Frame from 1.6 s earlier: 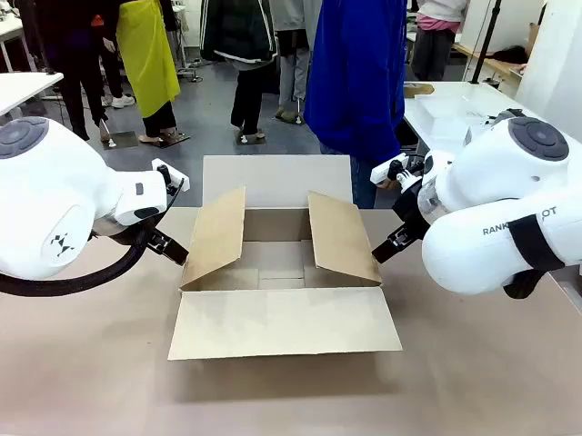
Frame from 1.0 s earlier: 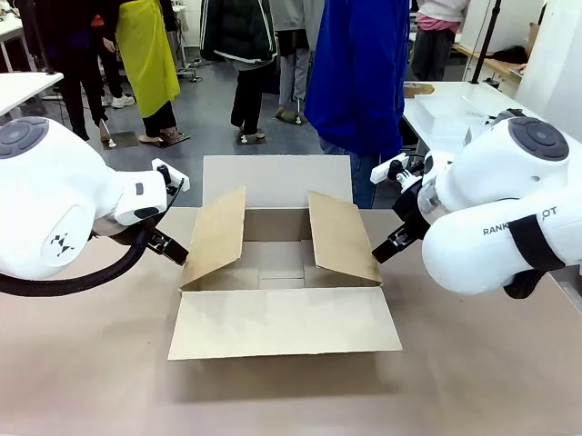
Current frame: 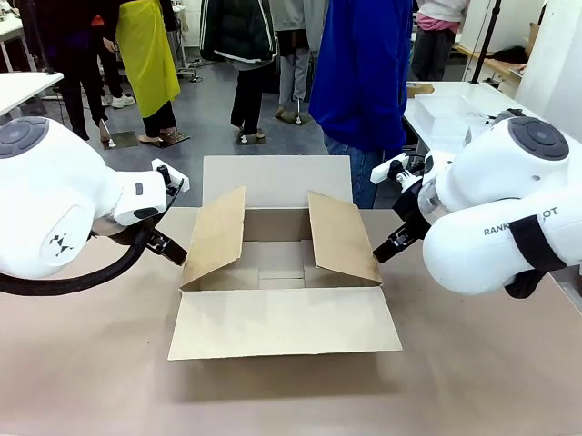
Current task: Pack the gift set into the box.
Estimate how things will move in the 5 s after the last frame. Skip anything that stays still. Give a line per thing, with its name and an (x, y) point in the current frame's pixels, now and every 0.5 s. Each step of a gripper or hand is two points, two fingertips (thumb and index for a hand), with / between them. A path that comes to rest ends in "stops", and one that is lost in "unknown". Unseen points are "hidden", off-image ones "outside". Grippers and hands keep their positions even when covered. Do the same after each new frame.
black pen: (495, 118) (495, 118) (495, 118) (495, 118) (492, 113) (478, 89) (438, 101) (438, 111) hidden hidden hidden
hand on the left: outside outside (406, 171)/(397, 177) (400, 172)/(393, 178) (395, 173)/(388, 180) (395, 173)/(389, 181) (399, 172)/(393, 179) (394, 172)/(388, 180) (383, 172)/(377, 180) (384, 174)/(377, 182) (391, 176)/(385, 182)
hand on the right: outside outside outside outside (483, 102)/(491, 106) (481, 84)/(490, 84) (448, 96)/(456, 97) (477, 96)/(487, 93) outside outside (438, 106)/(449, 105)
robot's left gripper: (179, 261)/(148, 241) (147, 229)/(110, 211) (47, 180)/(31, 195) outside outside outside (96, 205)/(91, 231) (139, 214)/(125, 238) (192, 199)/(159, 222) (241, 214)/(195, 224) (257, 212)/(207, 215)
robot's right gripper: (410, 234)/(380, 256) (443, 210)/(407, 223) (576, 161)/(549, 128) outside outside outside (479, 251)/(464, 229) (419, 264)/(399, 249) (364, 246)/(332, 238) (364, 224)/(331, 216) (365, 229)/(332, 220)

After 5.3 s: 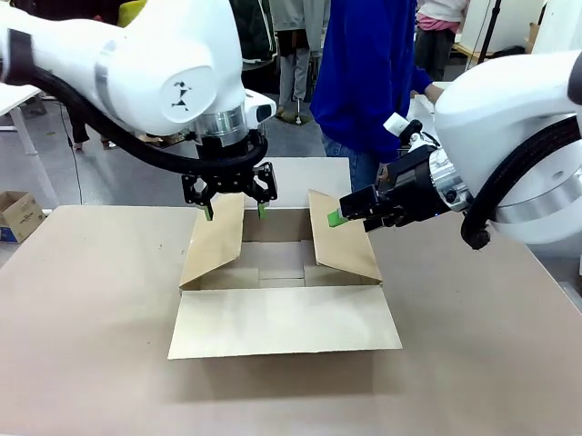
hand on the right: (439, 104)/(450, 103) outside outside (469, 80)/(481, 74) (452, 95)/(464, 92) outside outside (460, 89)/(472, 87) outside (442, 91)/(456, 88) outside
robot's left gripper: (263, 216)/(214, 216) (252, 223)/(206, 223) (239, 226)/(193, 219) (226, 207)/(178, 202) (184, 199)/(133, 198) (164, 209)/(117, 220) (152, 221)/(113, 242) stops
robot's right gripper: (365, 229)/(332, 221) (365, 229)/(332, 221) (365, 229)/(332, 221) (365, 229)/(332, 221) (366, 229)/(332, 221) (366, 229)/(332, 221) (366, 229)/(332, 221) (366, 229)/(332, 221) (337, 229)/(299, 229) (360, 203)/(316, 215) (338, 213)/(297, 228)

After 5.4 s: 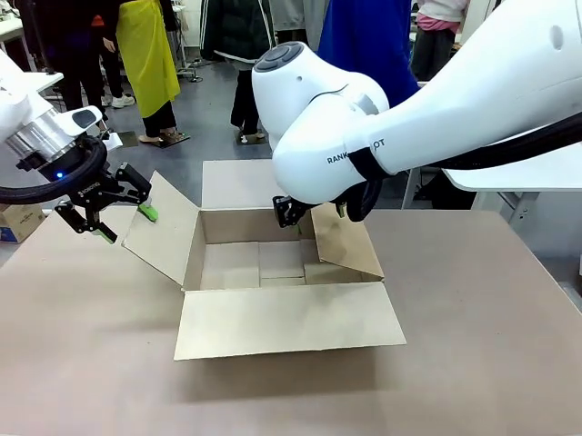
white plastic basket: hidden hidden hidden hidden (386, 118) (374, 118) (348, 114) (319, 120) (289, 175) (276, 231) (280, 256)
gray zippered pouch: hidden hidden hidden hidden (390, 114) (372, 115) (342, 111) (311, 116) (281, 171) (267, 237) (272, 272)
small white case: hidden hidden hidden hidden (362, 109) (350, 107) (330, 101) (308, 105) (277, 157) (261, 214) (263, 243)
black pen: hidden hidden hidden hidden hidden hidden hidden hidden hidden (325, 237) (324, 261)
hand on the left: outside outside outside outside (338, 100)/(342, 113) (322, 100)/(323, 114) (297, 92)/(292, 104) (270, 94)/(259, 103) (227, 143)/(215, 153) (212, 201)/(195, 216) (237, 210)/(206, 231)
hand on the right: outside outside outside (419, 75)/(433, 77) (419, 94)/(430, 95) (411, 98)/(422, 100) (395, 97)/(405, 104) (377, 102)/(386, 115) (355, 151)/(366, 160) (338, 203)/(354, 213) (324, 206)/(352, 228)
robot's right gripper: (341, 215)/(301, 229) (347, 215)/(307, 229) (359, 214)/(317, 222) (390, 183)/(345, 188) (445, 196)/(395, 188) (452, 231)/(410, 211) (446, 238)/(406, 218) stops

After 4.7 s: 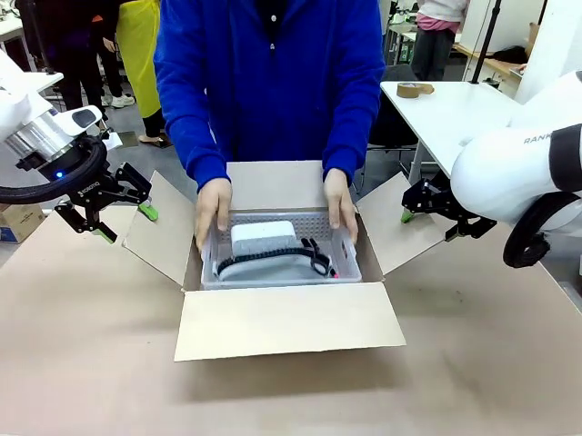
brown cardboard box: (282, 263) (282, 263) (282, 263) (282, 263) (282, 263) (282, 263) (283, 263) (285, 269) (286, 276) (284, 272) (283, 267)
hand on the left: (223, 229)/(201, 249) (256, 165)/(242, 181) outside outside outside outside (200, 175)/(197, 196) (204, 187)/(201, 212) (181, 235)/(189, 260) (172, 263)/(185, 306) (221, 246)/(209, 278)
hand on the right: (335, 226)/(355, 239) (315, 163)/(321, 184) (324, 153)/(316, 166) (344, 185)/(346, 195) (351, 197)/(356, 205) (350, 193)/(354, 202) (348, 187)/(354, 199) (342, 196)/(357, 209) (337, 205)/(355, 216) (325, 209)/(341, 213) (310, 216)/(326, 221)
robot's left gripper: (153, 219)/(114, 239) (153, 219)/(114, 239) (153, 219)/(114, 239) (12, 158)/(16, 201) outside stops
robot's right gripper: (447, 238)/(407, 218) (447, 238)/(407, 218) (447, 238)/(407, 218) (517, 170)/(501, 124) (541, 172)/(535, 119) stops

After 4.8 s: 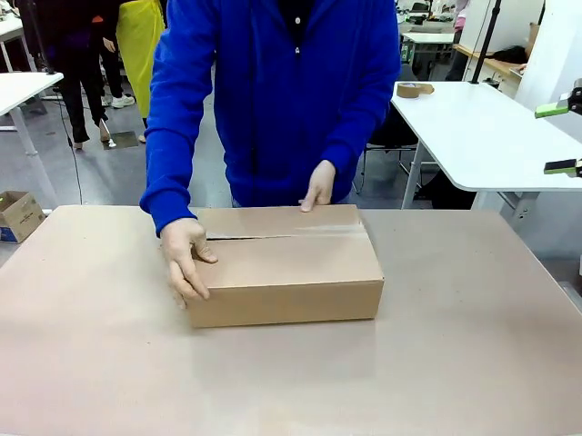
hand on the left: (216, 260)/(207, 297) (229, 226)/(210, 250) (242, 203)/(216, 221) (248, 200)/(220, 222) stops
hand on the right: (305, 209)/(320, 212) (319, 227)/(335, 234) (326, 235)/(345, 252) (321, 220)/(343, 242) (317, 207)/(341, 229) stops
robot's left gripper: outside outside outside outside (179, 216)/(181, 228) (190, 209)/(193, 217) (221, 201)/(229, 184) (223, 205)/(231, 184) (238, 231)/(247, 203) (248, 248)/(252, 220) (247, 245)/(250, 219)
robot's right gripper: (543, 168)/(534, 116) (543, 168)/(534, 116) (543, 168)/(534, 116) (537, 170)/(527, 119) (342, 248)/(322, 226) (341, 244)/(324, 234) (322, 197)/(328, 194) (315, 201)/(323, 207) (309, 224)/(315, 241) (306, 229)/(308, 250) (306, 229)/(309, 250)

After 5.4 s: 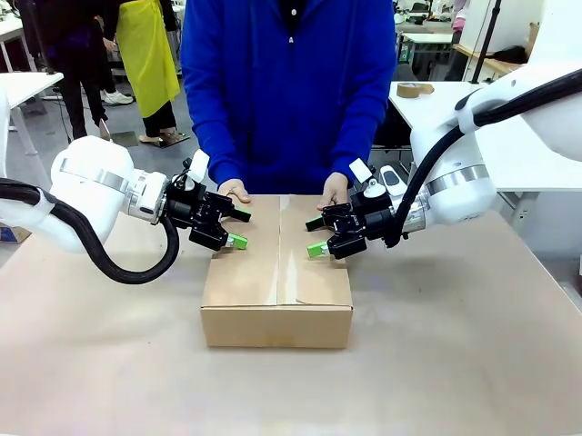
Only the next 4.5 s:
brown tape roll: (410, 90) (410, 90) (410, 91) (410, 91) (410, 92) (394, 103) (340, 125) (310, 138) (302, 152) (294, 164)
hand on the left: (249, 201)/(221, 219) (280, 192)/(272, 196) (304, 181)/(296, 187) (328, 170)/(321, 178) (352, 160)/(346, 169) (385, 123)/(380, 131) (337, 112)/(337, 121) (291, 114)/(289, 123) (283, 203)/(276, 209) (277, 297)/(270, 301)
hand on the right: (320, 208)/(340, 226) (315, 191)/(322, 194) (343, 156)/(352, 158) (371, 122)/(381, 121) (399, 87)/(411, 84) (389, 93)/(405, 96) (334, 105)/(343, 118) (306, 114)/(307, 128) (300, 130)/(308, 147) (293, 149)/(306, 169)

